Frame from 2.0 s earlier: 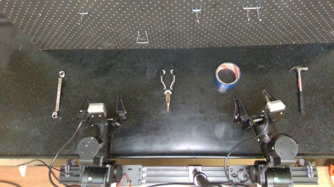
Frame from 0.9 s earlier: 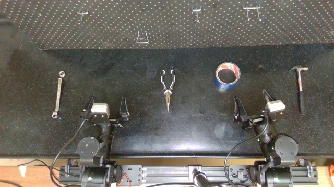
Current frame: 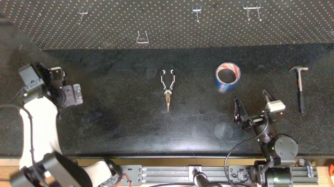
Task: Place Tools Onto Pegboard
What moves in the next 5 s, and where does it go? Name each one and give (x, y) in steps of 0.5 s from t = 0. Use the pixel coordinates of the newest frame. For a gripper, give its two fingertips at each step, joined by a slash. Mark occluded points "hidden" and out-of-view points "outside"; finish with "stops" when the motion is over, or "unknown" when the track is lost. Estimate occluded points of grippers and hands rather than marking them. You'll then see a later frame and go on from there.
silver ring wrench: (58, 95) (58, 95) (60, 94) (62, 94) (79, 72) (90, 58) (89, 53) (88, 49) (90, 36) (92, 31) (93, 31)
robot's left gripper: (52, 101)/(78, 96) (49, 94)/(73, 90) (54, 95)/(76, 93) (64, 94)/(64, 94) (90, 71)/(90, 71) (91, 54)/(92, 54) (88, 49)/(88, 49) (88, 51)/(88, 51) (76, 46)/(103, 44) (85, 81)/(113, 77) (155, 91)/(180, 88)

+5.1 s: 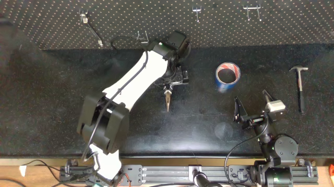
black and white needle-nose pliers: (168, 89) (168, 89) (168, 89) (168, 89) (168, 89) (158, 71) (140, 42) (134, 30) (138, 31) (140, 35) (140, 37)
robot's left gripper: (158, 85)/(182, 82) (157, 81)/(180, 77) (157, 79)/(180, 78) (163, 78)/(176, 77) (163, 78)/(176, 77) (165, 71)/(178, 71) (133, 37)/(147, 34) (126, 24)/(140, 21) (129, 25)/(143, 23) (132, 27)/(147, 25) (101, 49)/(128, 43)

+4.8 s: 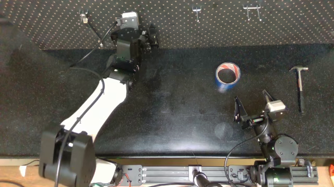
blue tape roll: (228, 76) (228, 76) (228, 76) (228, 76) (228, 76) (228, 76) (228, 76) (228, 76) (226, 69) (217, 37) (202, 24)
robot's left gripper: (125, 31)/(151, 28) (92, 85)/(118, 80) (96, 98)/(121, 94) (97, 96)/(123, 94) stops
robot's right gripper: (236, 94)/(262, 89) (236, 94)/(262, 89) (236, 94)/(262, 89) (236, 94)/(262, 89) (236, 94)/(262, 89) (236, 94)/(262, 89) (238, 93)/(263, 90) (206, 66)/(229, 65) (217, 77)/(218, 77) (196, 41)/(197, 41) (186, 25)/(187, 25)

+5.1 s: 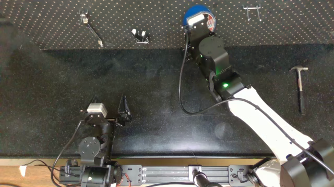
claw hammer with black handle: (300, 88) (300, 88) (300, 88) (300, 88) (300, 88) (300, 88) (300, 88) (288, 72) (260, 33) (257, 29) (253, 25)
robot's right gripper: (185, 25)/(186, 25) (181, 21)/(182, 20) (180, 24)/(183, 23) (184, 41)/(190, 38) (288, 90)/(313, 94) (289, 97)/(311, 98) (291, 98)/(304, 99) (319, 66)/(320, 67) (259, 44)/(260, 43) (253, 41)/(255, 40) (248, 46)/(255, 45)

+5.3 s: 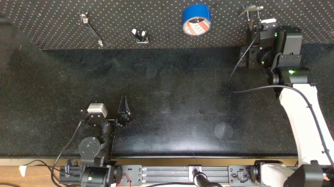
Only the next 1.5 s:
robot's right gripper: (239, 44)/(266, 41) (238, 85)/(264, 83) (241, 93)/(268, 89) (238, 93)/(266, 89)

